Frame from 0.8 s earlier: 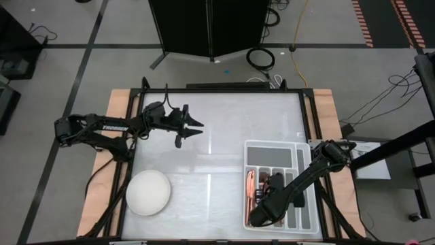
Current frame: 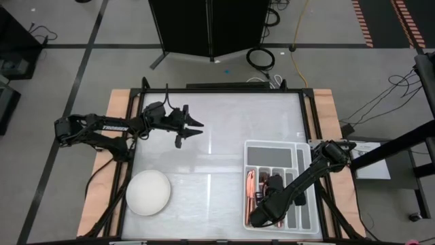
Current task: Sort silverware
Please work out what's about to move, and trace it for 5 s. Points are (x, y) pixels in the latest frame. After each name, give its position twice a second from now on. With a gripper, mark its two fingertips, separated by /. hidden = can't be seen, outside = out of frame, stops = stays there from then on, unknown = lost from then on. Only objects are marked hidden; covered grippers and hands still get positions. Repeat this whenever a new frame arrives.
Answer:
robot's left gripper: (204, 126)/(203, 132) (204, 121)/(203, 125) (191, 122)/(188, 127) (180, 121)/(180, 127) (178, 122)/(179, 127) (172, 111)/(174, 115) (167, 114)/(169, 118) stops
robot's right gripper: (280, 194)/(285, 194) (259, 182)/(263, 178) (268, 155)/(270, 152) (248, 158)/(248, 158) (238, 141)/(238, 141) (251, 138)/(251, 138) (257, 134)/(257, 134) (267, 133)/(267, 133) (271, 135)/(271, 135) (271, 130)/(271, 130) (271, 130)/(271, 130)

